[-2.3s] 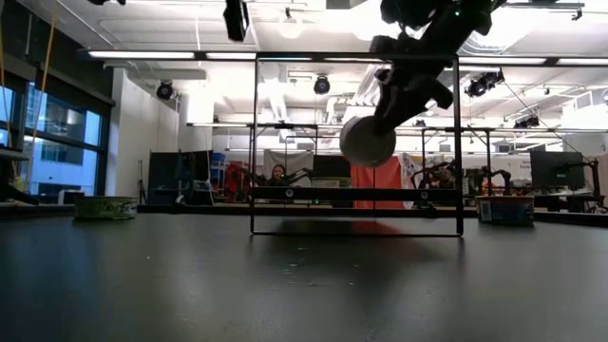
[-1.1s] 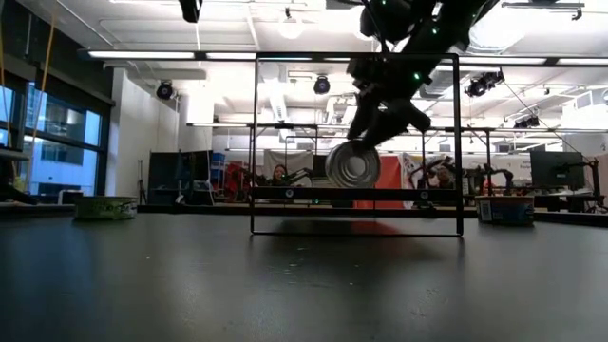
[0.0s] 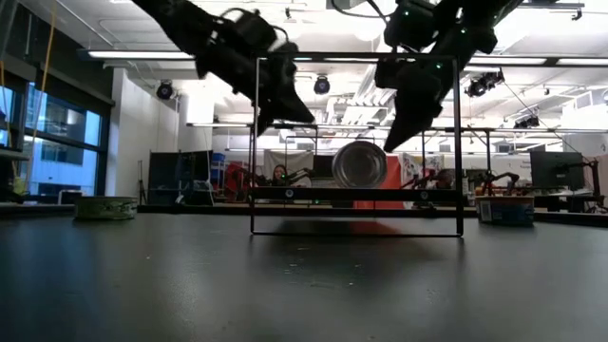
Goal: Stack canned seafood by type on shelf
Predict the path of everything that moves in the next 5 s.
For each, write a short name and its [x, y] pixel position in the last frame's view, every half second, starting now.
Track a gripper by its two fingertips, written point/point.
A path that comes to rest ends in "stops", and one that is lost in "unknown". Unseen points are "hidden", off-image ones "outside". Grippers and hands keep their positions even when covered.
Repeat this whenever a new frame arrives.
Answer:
green Bumble Bee tuna can: [360, 165] [358, 165] [359, 165] [360, 165] [356, 164] [364, 164] [361, 171] [359, 178] [354, 179] [350, 178] [345, 177]
left gripper: [313, 121]/[312, 119] [335, 135]/[333, 133] [341, 150]/[339, 148] [346, 152]/[344, 150] [353, 145]/[352, 143] [359, 142]/[358, 139] [304, 118]/[304, 115] [249, 94]/[249, 90] [224, 66]/[224, 62] [206, 36]/[205, 33] [188, 7]/[187, 4]
right gripper: [388, 152]/[385, 149] [389, 164]/[386, 162] [379, 163]/[377, 160] [373, 169]/[370, 165] [369, 179]/[366, 176] [383, 180]/[380, 177] [385, 173]/[383, 171] [388, 167]/[385, 165] [376, 165]/[372, 163] [359, 165]/[356, 163] [343, 165]/[339, 163]

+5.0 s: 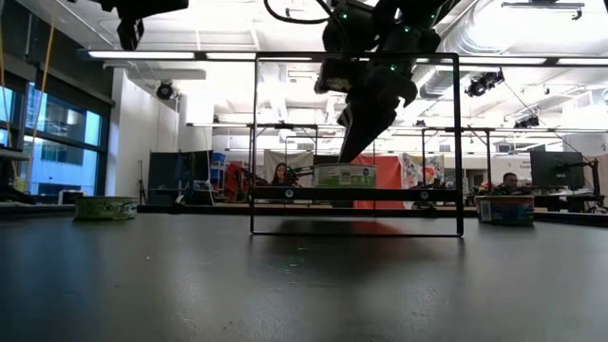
left gripper: [188, 7]/[187, 4] [191, 12]/[190, 9] [194, 18]/[194, 14] [199, 25]/[199, 21] [205, 37]/[205, 32] [117, 57]/[116, 52] outside outside outside [96, 144]/[89, 143] [314, 185]/[307, 187]
right gripper: [343, 165]/[339, 163] [346, 169]/[342, 167] [348, 173]/[344, 171] [349, 175]/[345, 174] [352, 175]/[349, 174] [357, 147]/[353, 145] [392, 105]/[389, 102] outside outside [544, 166]/[533, 160] [451, 161]/[437, 152]

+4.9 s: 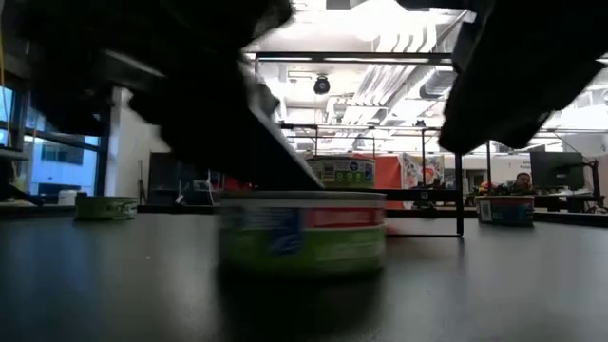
green Bumble Bee tuna can: [301, 233] [295, 228] [281, 220] [234, 196] [192, 177] [205, 179] [218, 181] [232, 181] [240, 178] [251, 178] [261, 178]
left gripper: [321, 190]/[313, 191] [272, 188]/[264, 190] [233, 190]/[226, 193] [198, 202]/[191, 205] [165, 218]/[159, 220] [180, 211]/[173, 213] [213, 193]/[207, 192] [274, 157]/[270, 150] [258, 78]/[255, 80] outside outside
right gripper: [456, 155]/[443, 146] [415, 204]/[402, 198] [369, 222]/[359, 216] [310, 150]/[302, 141] [262, 97]/[253, 86] [261, 153]/[252, 145] [258, 176]/[251, 170] [255, 147]/[249, 143] [261, 106]/[251, 100] [259, 102]/[270, 103] [257, 97]/[289, 105]

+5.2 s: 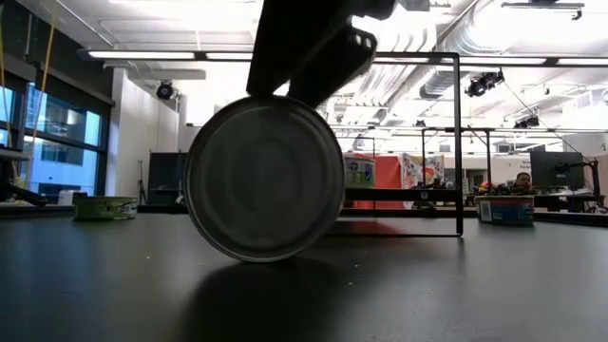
green Bumble Bee tuna can: [265, 178] [256, 159] hidden [377, 14] [419, 56] [384, 97] [356, 116] [333, 133] [336, 138] [339, 143] [340, 145]
right gripper: [257, 95]/[296, 106] [262, 117]/[292, 119] outside [378, 13]/[391, 8] [410, 47]/[432, 52] [380, 81]/[399, 100] [355, 97]/[372, 120] [333, 109]/[350, 136] [340, 114]/[359, 141] [347, 119]/[369, 146] [356, 116]/[375, 142]

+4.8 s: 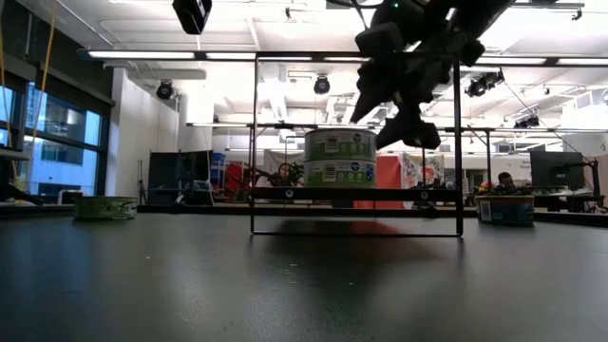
green Trader Joe's albacore can: [105, 208] [105, 208] [105, 208] [105, 208] [115, 209] [116, 213] [119, 225] [156, 236] [181, 238] [181, 238] [160, 214]
left gripper: outside outside [139, 130]/[135, 128] [118, 173]/[114, 172] [116, 198]/[112, 198] [120, 196]/[114, 196] [128, 192]/[117, 192] [140, 167]/[127, 168] [92, 114]/[81, 116] [162, 174]/[150, 181] [127, 171]/[115, 175]
right gripper: [351, 123]/[374, 149] [360, 95]/[374, 119] [398, 85]/[407, 97] [434, 75]/[442, 81] outside outside outside outside [441, 148]/[421, 139] [344, 268]/[324, 259] [319, 180]/[304, 172]

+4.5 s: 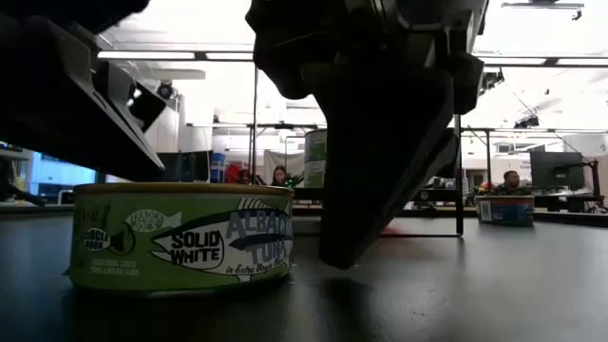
green Trader Joe's albacore can: [181, 238] [160, 214] [138, 189] [136, 170] [207, 176] hidden hidden [350, 66] [351, 112] hidden hidden
left gripper: [162, 174]/[150, 181] [127, 171]/[115, 175] [91, 168]/[80, 170] [55, 159]/[46, 160] [39, 122]/[30, 127] outside outside outside outside [273, 2]/[271, 0] [273, 2]/[271, 0]
right gripper: [344, 268]/[324, 259] [319, 180]/[304, 172] [295, 91]/[284, 84] [258, 33]/[255, 31] [192, 107]/[203, 112] outside outside [338, 58]/[344, 55] [343, 105]/[346, 100] [344, 132]/[343, 126] [339, 148]/[337, 141]

